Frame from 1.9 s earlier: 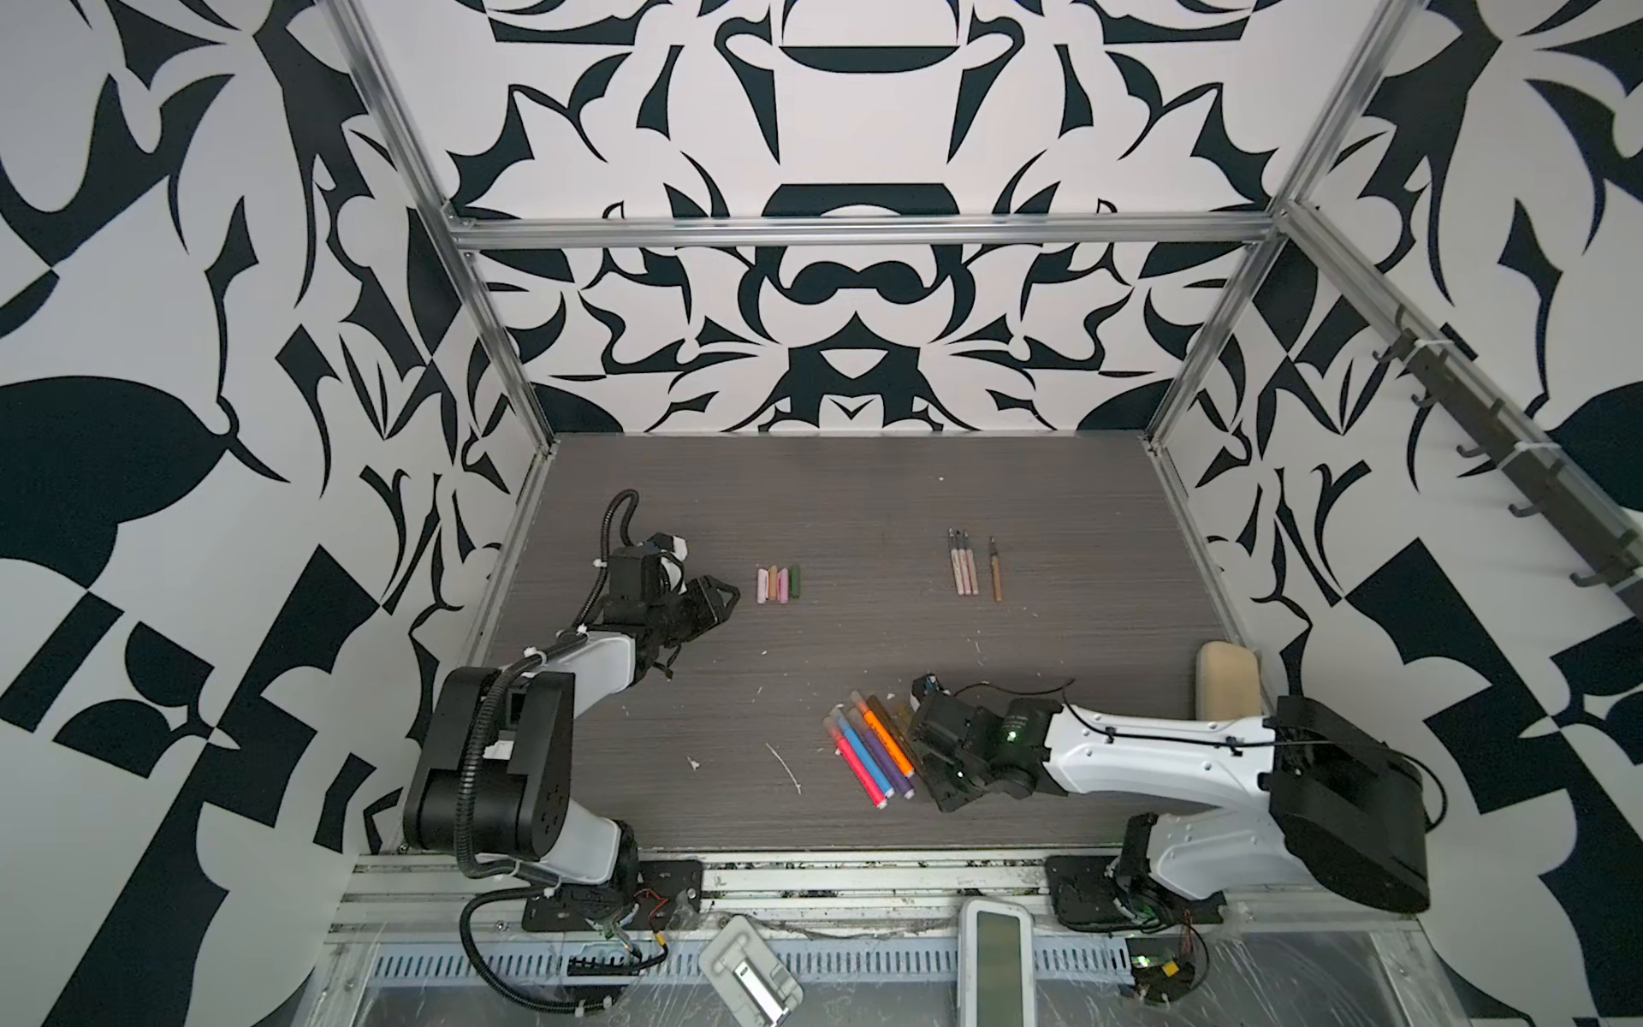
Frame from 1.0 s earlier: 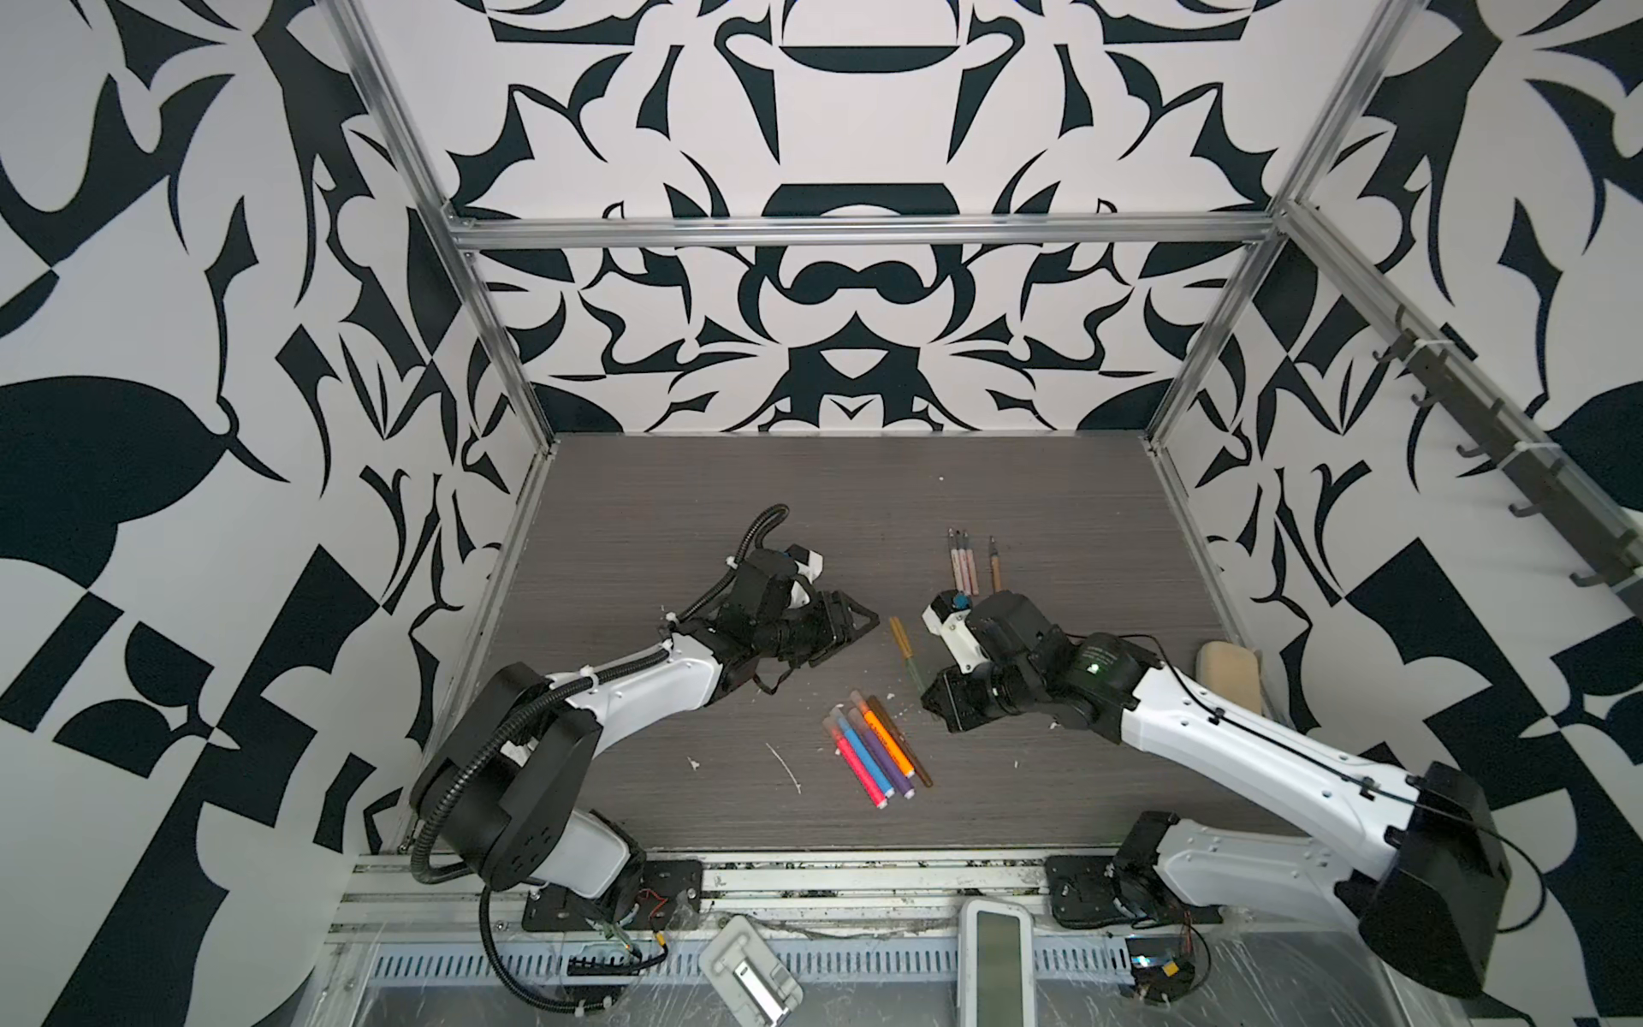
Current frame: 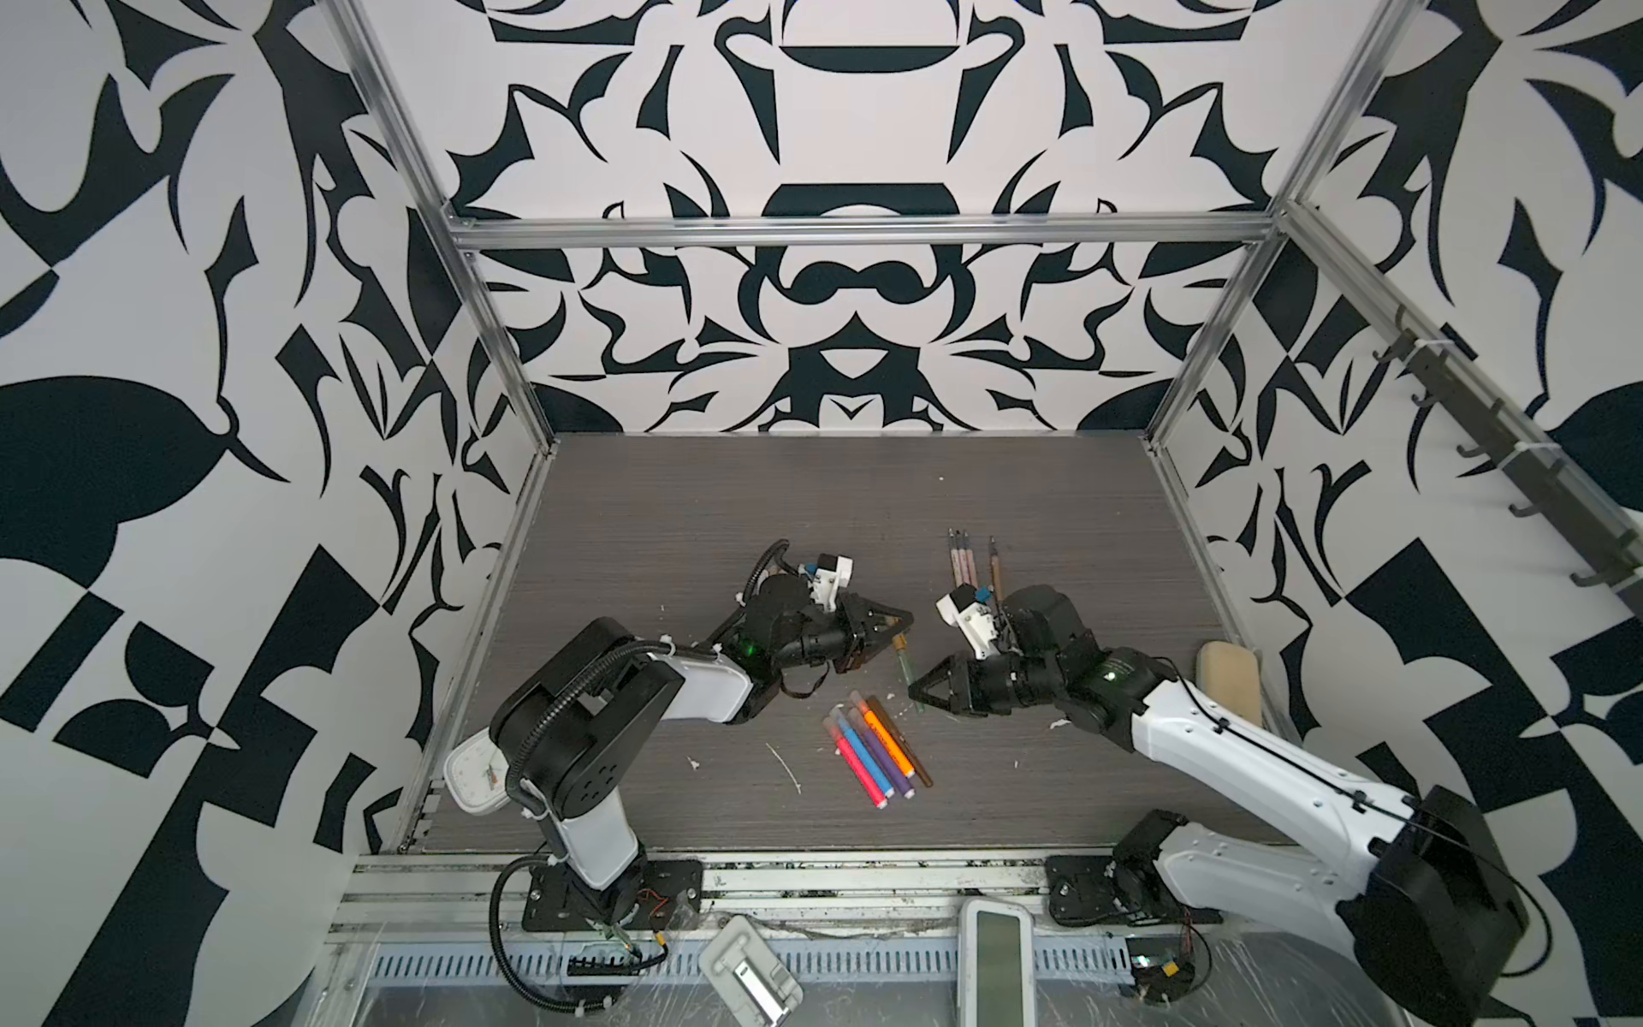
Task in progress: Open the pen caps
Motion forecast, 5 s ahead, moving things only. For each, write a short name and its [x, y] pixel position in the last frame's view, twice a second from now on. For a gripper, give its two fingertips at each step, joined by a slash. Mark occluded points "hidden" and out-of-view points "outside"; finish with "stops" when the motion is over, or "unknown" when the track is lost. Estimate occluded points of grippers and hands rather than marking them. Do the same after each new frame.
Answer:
pale green pen: [906, 675] [908, 675] [909, 675] [912, 666] [911, 683] [907, 713] [911, 703] [911, 703] [911, 703] [957, 642] [1028, 585]
ochre pen cap: [899, 644] [899, 646] [899, 647] [904, 638] [867, 585] [779, 541] [743, 583] [747, 591] stops
robot's left gripper: [910, 625]/[913, 620] [914, 637]/[919, 633] [909, 648]/[916, 644] [922, 628]/[928, 624] [872, 553]/[878, 549] [782, 548]/[790, 545] [730, 586]/[741, 583] [736, 583]/[749, 578] [746, 579]/[753, 576] [732, 592]/[749, 586] [747, 636]/[770, 630]
robot's right gripper: [910, 693]/[913, 694] [919, 678]/[932, 677] [909, 694]/[912, 693] [909, 696]/[913, 695] [893, 729]/[898, 727] [904, 746]/[909, 744] [911, 742]/[916, 740] [909, 744]/[914, 742] [909, 745]/[914, 743] [941, 686]/[945, 686] [1033, 605]/[1036, 608]

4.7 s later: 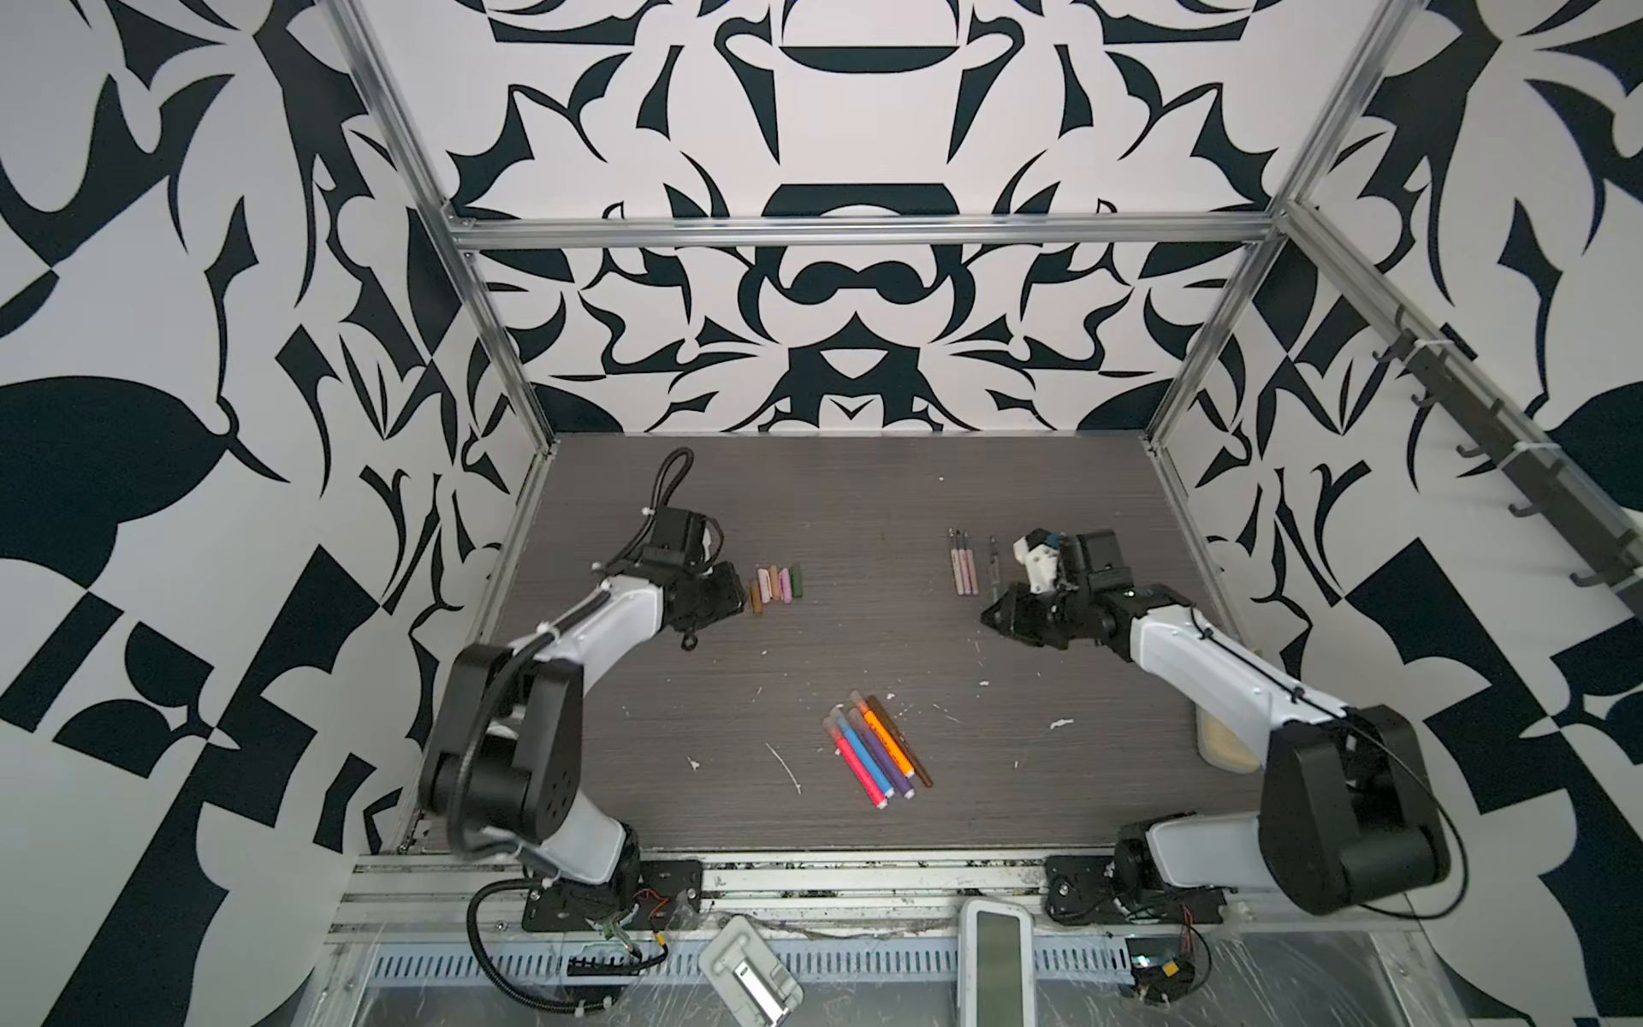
pale green pen: [996, 588] [1051, 582] [1028, 573] [1005, 573] [988, 573] stops
robot's left gripper: [728, 605]/[747, 597] [748, 622]/[770, 616] stops
robot's right gripper: [984, 618]/[988, 619] [1035, 604]/[1039, 607] [1012, 590]/[1015, 593] [1002, 577]/[1014, 586] [1004, 576]/[1013, 583] [968, 621]/[979, 623] [925, 746]/[937, 740] [915, 768]/[929, 762] [920, 767]/[931, 762] [930, 766]/[942, 761] [916, 758]/[923, 755]

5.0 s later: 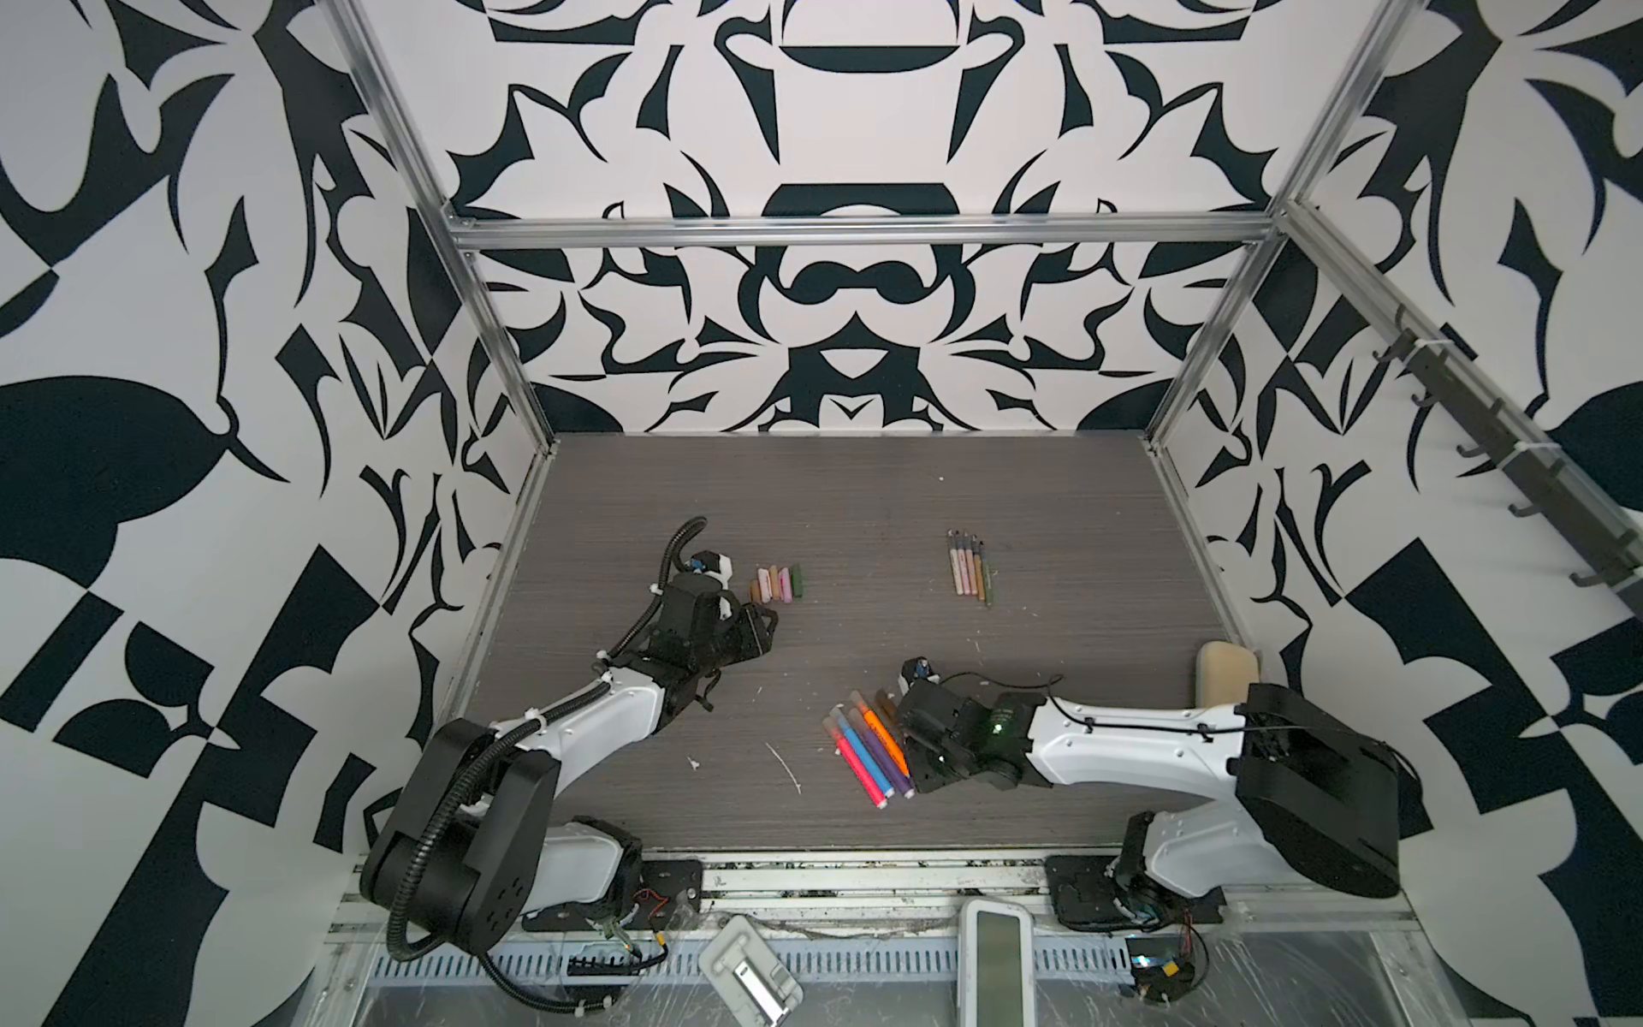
brown pen: [906, 732] [901, 709] [848, 690] [829, 686] [829, 687] [828, 688] [826, 688] [825, 686] [829, 698] [861, 723] [887, 709]
brown pen cap: [886, 706] [883, 680] [831, 664] [811, 660] [811, 660] [810, 659] [809, 657] [809, 655] [782, 615] [748, 573] [738, 586]
robot's left gripper: [752, 623]/[775, 616] [753, 623]/[776, 616] [775, 634]/[793, 623] [793, 641]/[808, 628] [803, 646]/[815, 635] [806, 648]/[818, 638] [812, 645]/[816, 642] [812, 645]/[816, 642] [808, 631]/[812, 628] [747, 554]/[752, 550] [734, 595]/[740, 592]
robot's right gripper: [916, 759]/[925, 756] [907, 732]/[912, 730] [850, 711]/[854, 709] [829, 701]/[834, 699] [827, 700]/[831, 698] [824, 691]/[828, 689] [823, 697]/[831, 693] [816, 702]/[828, 696] [813, 696]/[818, 694] [854, 758]/[858, 756] [879, 735]/[883, 733]

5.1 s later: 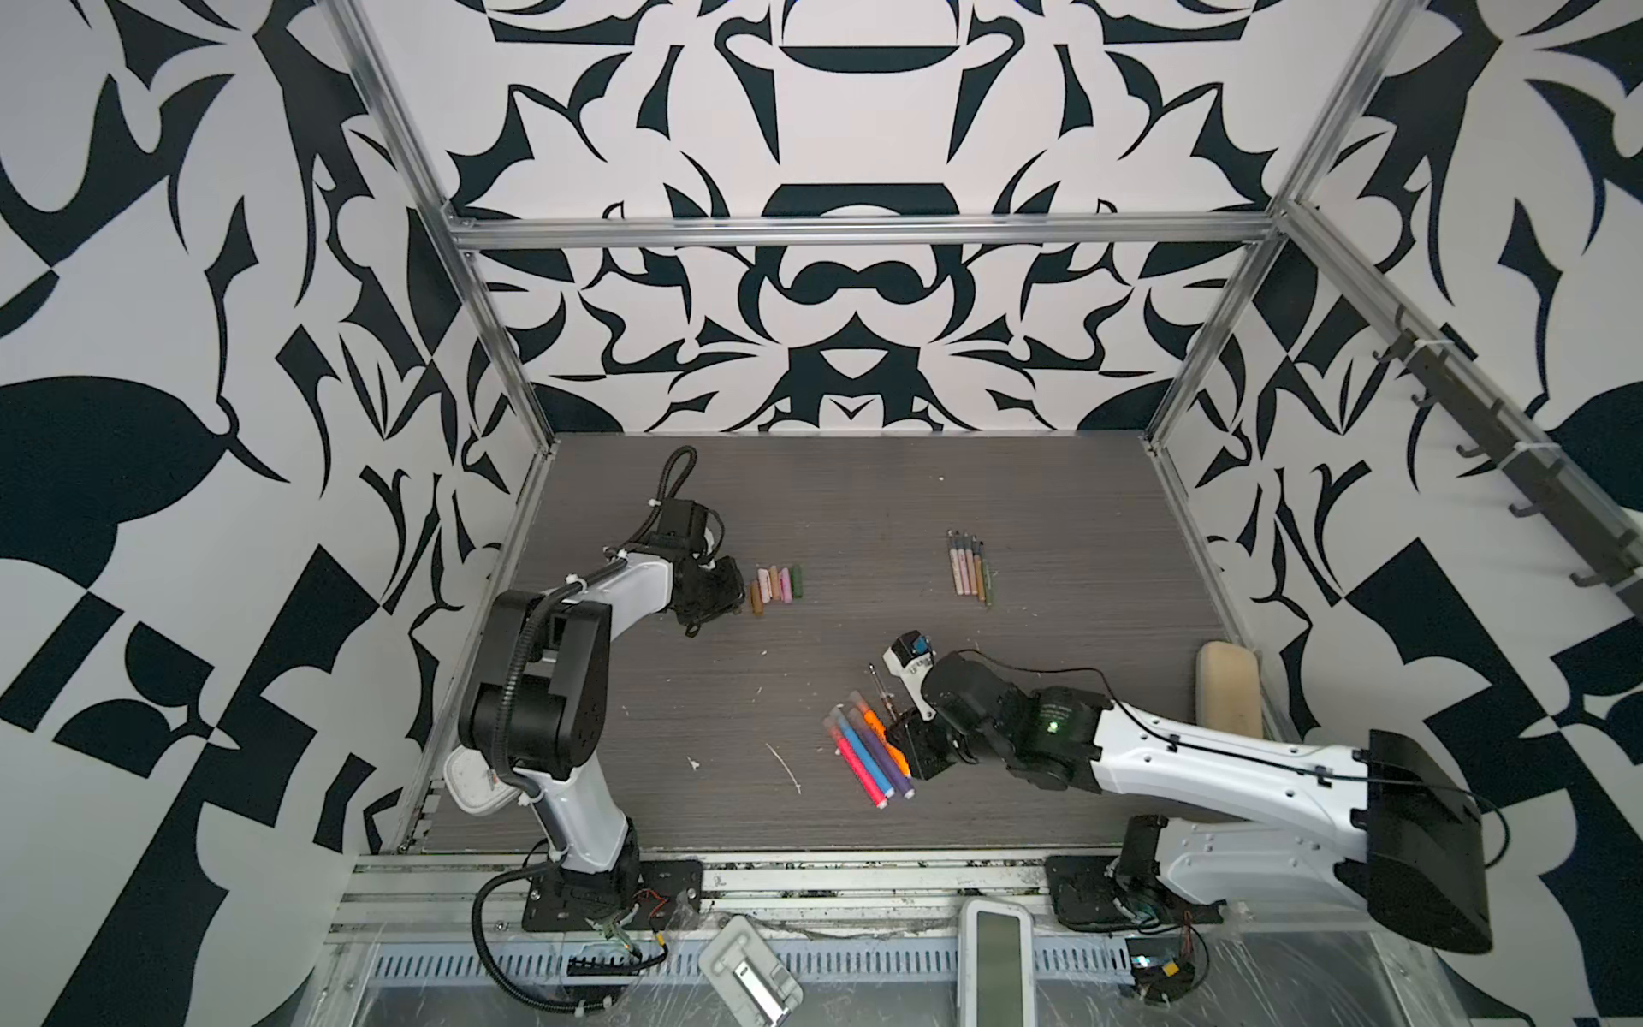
brown pen: [891, 703] [914, 719] [904, 719] [886, 716] [904, 711] [1009, 614] [1024, 598] [1011, 580] stops
robot's right gripper: [888, 736]/[892, 734] [903, 742]/[908, 740] [892, 738]/[896, 736] [879, 737]/[884, 735] [897, 720]/[901, 718] [997, 628]/[1001, 629] [1009, 607]/[1012, 608] [997, 581]/[1001, 582] stops

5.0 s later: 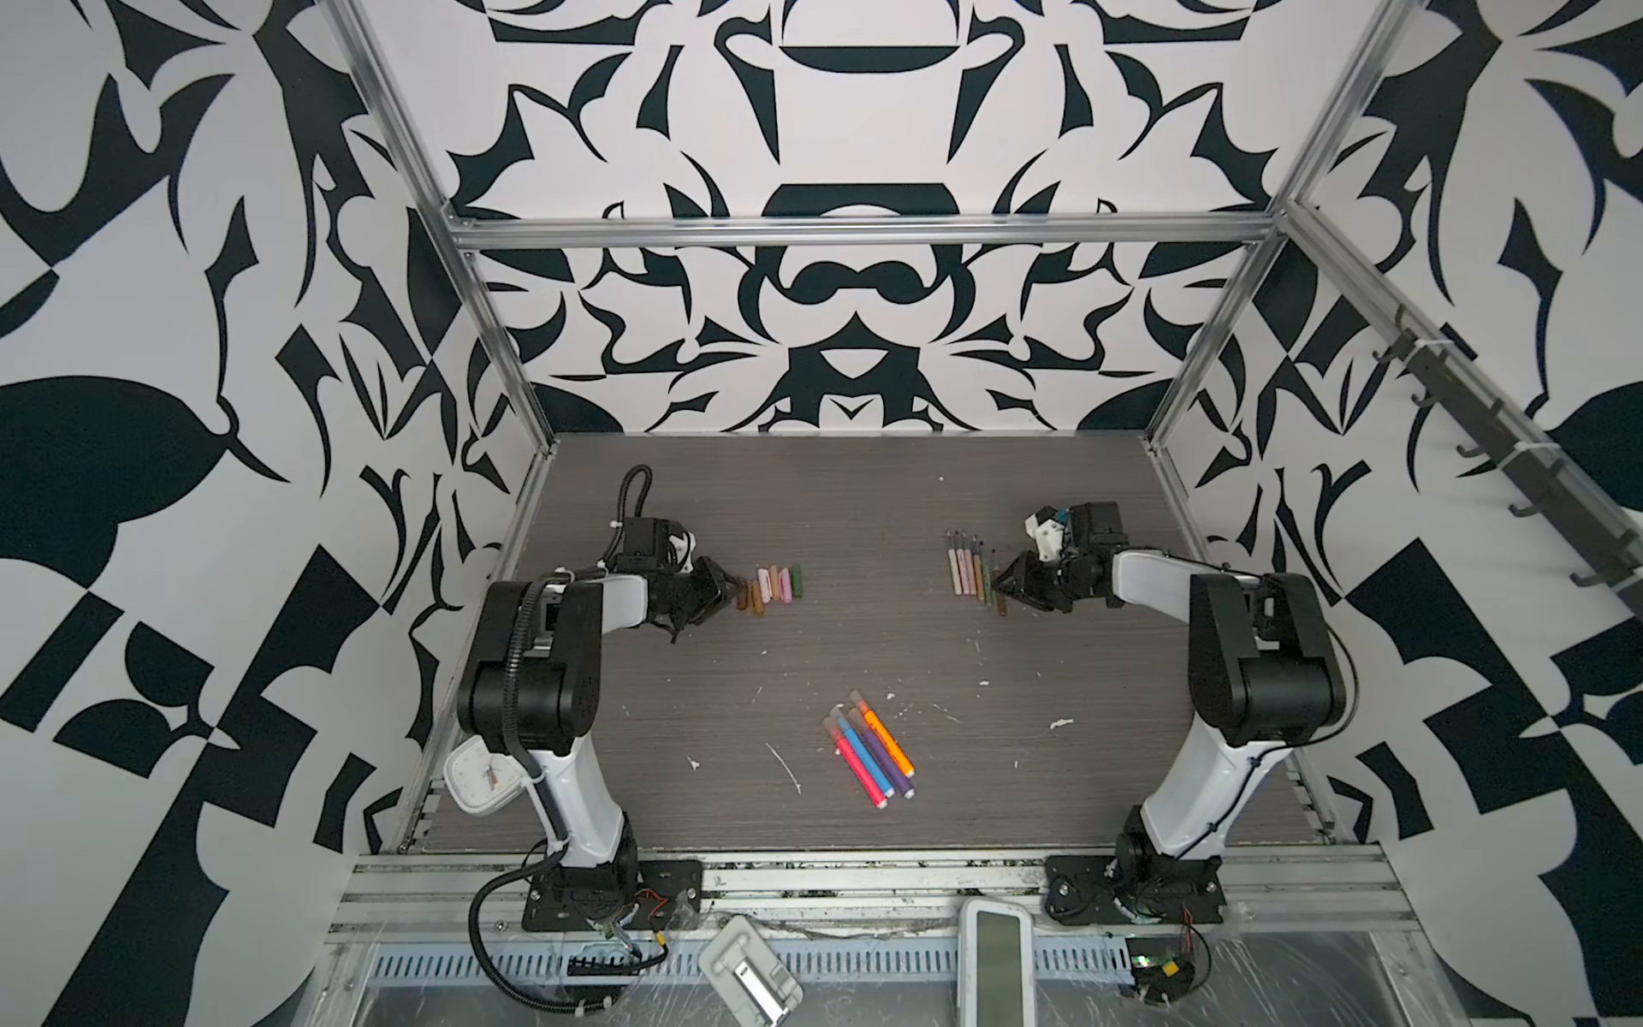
robot's left gripper: [729, 598]/[742, 587] [729, 598]/[742, 587] [729, 598]/[742, 587] [731, 597]/[743, 586] [729, 596]/[741, 585] [706, 609]/[717, 596] [705, 617]/[717, 604] [711, 601]/[719, 595] [772, 626]/[791, 622] [779, 629]/[804, 630] [801, 634]/[829, 637]
robot's right gripper: [993, 585]/[1003, 589] [994, 586]/[1004, 590] [989, 589]/[1000, 594] [985, 588]/[995, 593] [1006, 580]/[1024, 587] [955, 745]/[972, 742] [945, 753]/[960, 751] [947, 749]/[963, 745] [930, 752]/[949, 745] [892, 750]/[907, 743] [891, 752]/[908, 746]

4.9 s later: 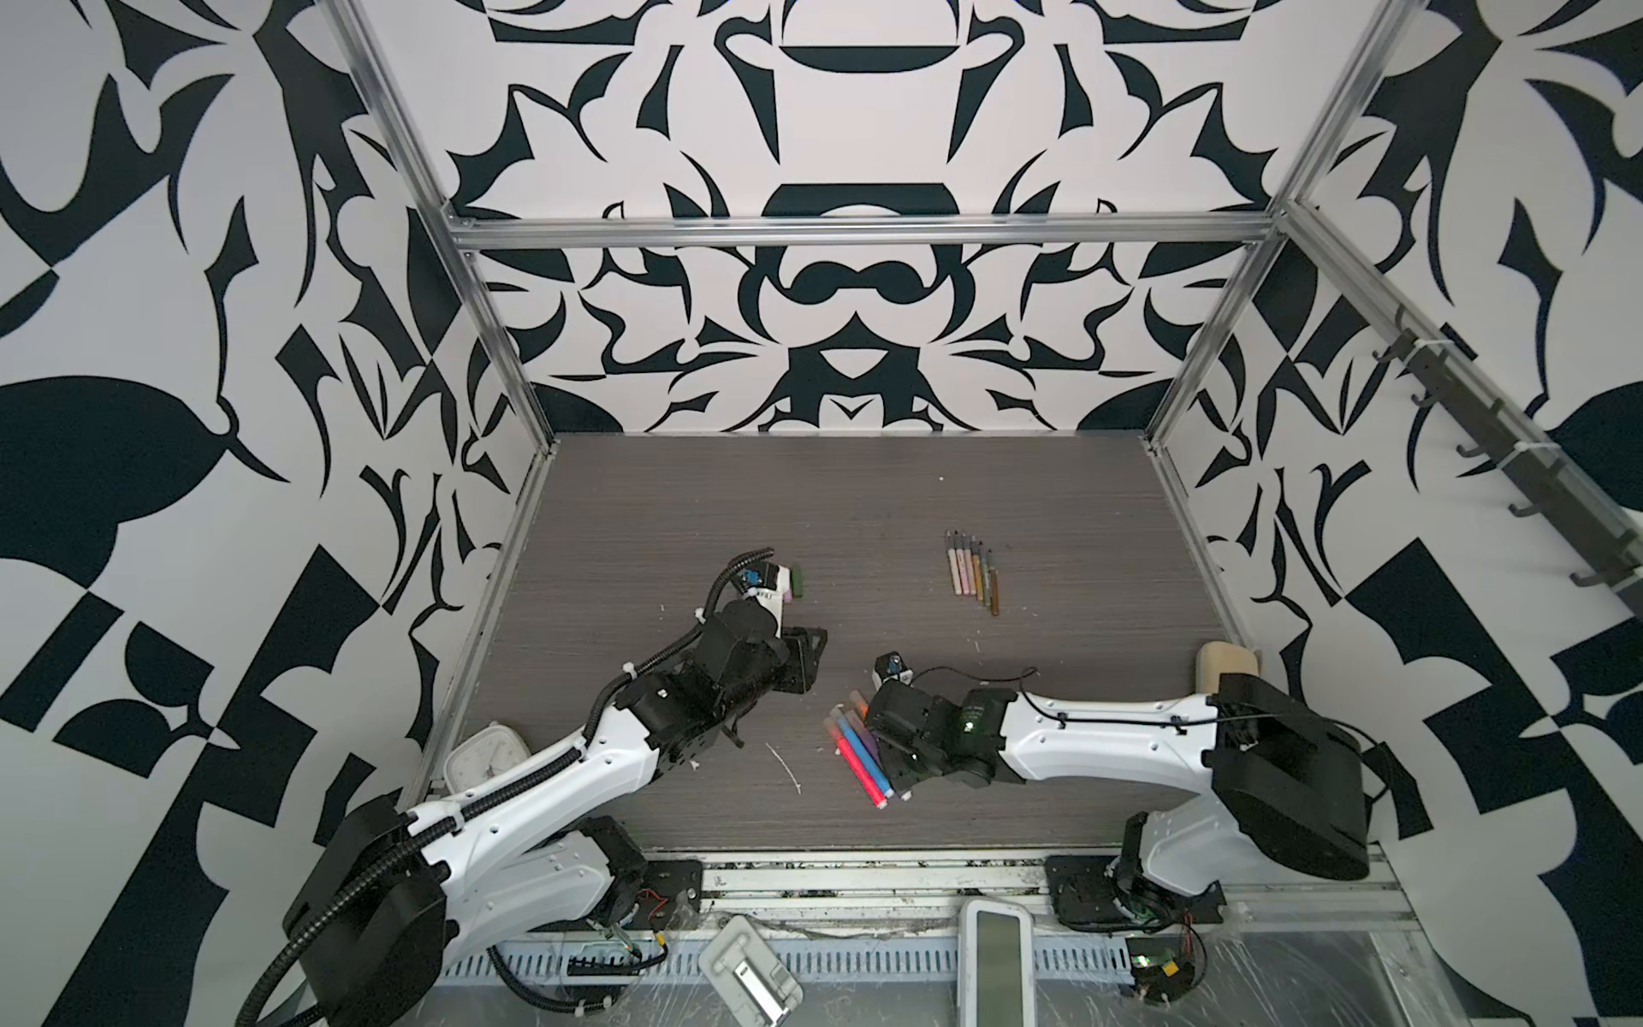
orange marker: [883, 734] [886, 732] [929, 680] [918, 688] [908, 687] [906, 683] [900, 675] [895, 661] [886, 647] stops
robot's left gripper: [798, 633]/[825, 635] [809, 650]/[837, 650] [827, 685]/[854, 676] [833, 675]/[863, 666] [872, 678]/[900, 668] [885, 645]/[913, 637] [908, 635]/[916, 633] [898, 627]/[906, 624] [875, 598]/[894, 584] [877, 603]/[895, 589] [886, 602]/[887, 601]
robot's right gripper: [888, 754]/[904, 747] [894, 745]/[910, 740] [927, 699]/[935, 698] [916, 707]/[922, 707] [908, 704]/[913, 703] [903, 699]/[909, 699] [898, 689]/[904, 688] [883, 676]/[896, 676] [875, 669]/[881, 669] stops

